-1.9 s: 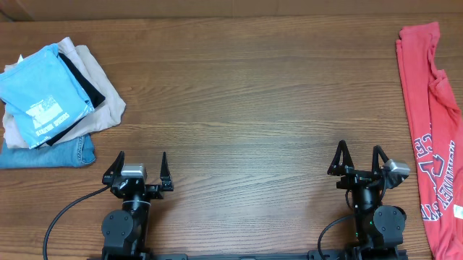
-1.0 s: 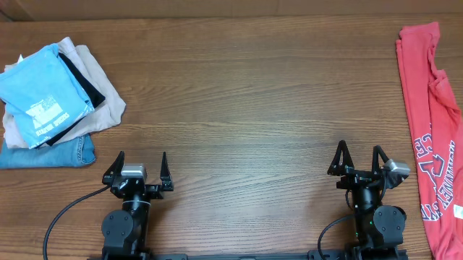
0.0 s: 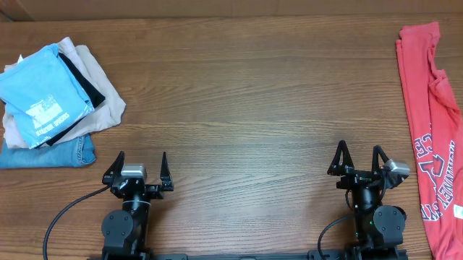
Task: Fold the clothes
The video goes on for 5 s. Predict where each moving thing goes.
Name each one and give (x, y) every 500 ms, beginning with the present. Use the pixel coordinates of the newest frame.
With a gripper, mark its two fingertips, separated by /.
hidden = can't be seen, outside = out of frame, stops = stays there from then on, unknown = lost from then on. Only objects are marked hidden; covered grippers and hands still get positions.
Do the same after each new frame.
red soccer t-shirt: (438, 141) (438, 141) (438, 141) (438, 141) (438, 141) (438, 141) (438, 141) (438, 141) (427, 137) (370, 115) (330, 102)
robot's left gripper: (124, 153)/(163, 153) (125, 153)/(164, 153) (119, 151)/(160, 151) (114, 133)/(158, 133) (123, 130)/(165, 131) (123, 127)/(165, 128) (126, 126)/(167, 127) (128, 125)/(168, 126) stops
robot's right gripper: (341, 143)/(375, 148) (341, 143)/(375, 148) (343, 143)/(377, 150) (349, 115)/(387, 127) (384, 77)/(420, 94) outside (444, 109)/outside (452, 120)/(453, 121) (457, 113)/(457, 113) (344, 70)/(344, 70) (265, 71)/(281, 70)

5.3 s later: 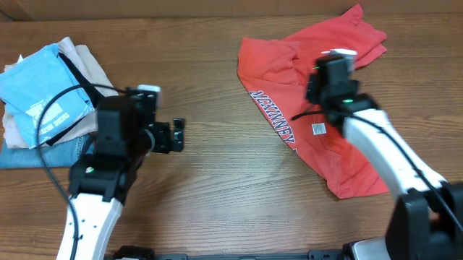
red soccer t-shirt: (321, 101) (321, 101) (321, 101) (318, 103) (311, 107) (304, 112) (304, 112) (303, 112) (284, 109) (249, 97) (249, 97)
robot's left gripper: (149, 116)/(187, 121) (197, 126)/(229, 133) (196, 128)/(229, 134) (196, 128)/(229, 134) (190, 126)/(223, 132) (175, 123)/(209, 125) (186, 124)/(219, 128) (206, 134)/(222, 137) (172, 82)/(175, 82) (154, 123)/(187, 118) (188, 167)/(215, 165)
robot's right gripper: (321, 85)/(349, 90) (323, 95)/(350, 103) (309, 99)/(330, 105) (316, 100)/(318, 100) (271, 108)/(271, 108) (233, 121)/(245, 117) (305, 93)/(326, 97) (331, 98)/(356, 107) stops

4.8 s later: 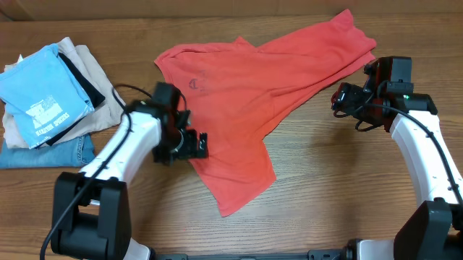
red soccer t-shirt: (249, 97) (249, 97) (239, 97) (231, 97) (231, 97) (231, 97) (231, 97) (237, 100) (242, 117) (248, 134) (249, 129)
robot's left gripper: (176, 159)/(207, 156) (194, 167)/(220, 164) (189, 175)/(189, 175) (145, 147)/(145, 147) (145, 148)/(145, 148) (145, 148)/(145, 148) (145, 148)/(145, 148) (145, 145)/(145, 145) (116, 108)/(117, 108) (71, 123)/(71, 123) (116, 34)/(116, 34)
robot's right gripper: (332, 100)/(358, 109) (332, 100)/(358, 109) (332, 99)/(358, 109) (332, 99)/(358, 109) (334, 91)/(352, 98) (339, 85)/(355, 91) (349, 90)/(351, 91) (370, 95)/(370, 96) (418, 93)/(418, 93) outside (397, 44)/(397, 45)

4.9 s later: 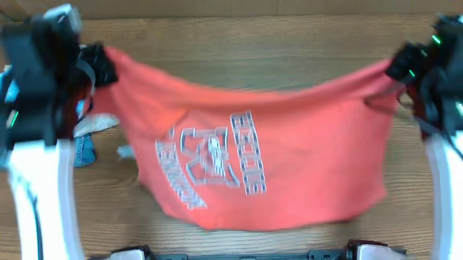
red soccer t-shirt: (252, 148) (238, 52) (251, 54) (256, 79) (259, 100) (252, 107) (254, 108) (255, 95) (256, 96) (256, 96) (259, 83)
robot's left gripper: (103, 55)/(103, 55) outside (134, 63)/(135, 63) (167, 143)/(167, 143) (142, 158)/(142, 157) (139, 174)/(139, 174) (138, 172)/(138, 172) (132, 128)/(132, 128) (147, 108)/(147, 108) (151, 109)/(151, 109) (140, 90)/(140, 90)
robot's right gripper: (407, 52)/(408, 52) outside (400, 69)/(400, 69) (371, 127)/(371, 127) (391, 154)/(391, 154) (395, 156)/(395, 156) (398, 150)/(398, 150) (393, 123)/(393, 123) (384, 120)/(384, 120) (380, 105)/(380, 105) (395, 95)/(395, 96)

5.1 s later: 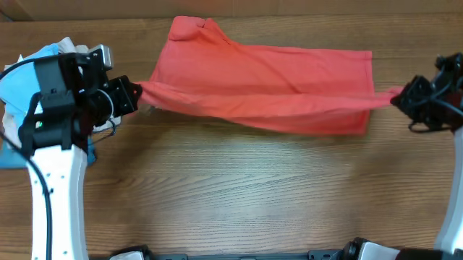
red soccer t-shirt: (259, 81) (257, 91) (255, 99) (253, 97) (253, 96) (253, 96) (253, 96) (253, 96) (253, 96) (248, 102) (240, 112)
robot's left gripper: (138, 90)/(138, 90) (134, 117)/(134, 117) (131, 117)/(131, 117) (137, 117)/(137, 117) (145, 111)/(146, 111) (147, 111)/(147, 111) (147, 111)/(147, 111) (146, 111)/(147, 111) (146, 111)/(147, 111) (146, 110)/(146, 110) (115, 93)/(115, 93)
robot's right gripper: (396, 101)/(396, 101) (396, 142)/(396, 142) (391, 140)/(391, 140) (363, 112)/(375, 122) (358, 107)/(367, 113) (353, 108)/(363, 114) (353, 109)/(361, 114) (350, 108)/(358, 112) (351, 107)/(354, 108) (353, 116)/(353, 116) (413, 81)/(414, 81)

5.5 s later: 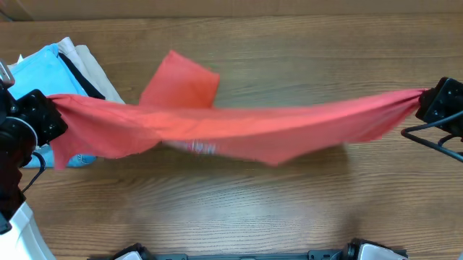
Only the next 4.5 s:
red soccer t-shirt: (230, 123) (243, 114) (245, 115) (246, 118) (247, 121) (246, 125) (243, 129) (249, 117) (241, 86) (242, 32)
robot's left gripper: (49, 106)/(49, 106) (51, 88)/(51, 88) (33, 71)/(34, 71) (26, 71)/(27, 71) (83, 72)/(83, 72) (87, 57)/(87, 57) (47, 80)/(47, 80) (52, 70)/(52, 70) (60, 23)/(60, 23) outside
robot's right gripper: (423, 99)/(423, 99) (429, 77)/(430, 77) outside outside (414, 75)/(415, 75) (423, 67)/(423, 68) outside outside (429, 17)/(429, 17) outside

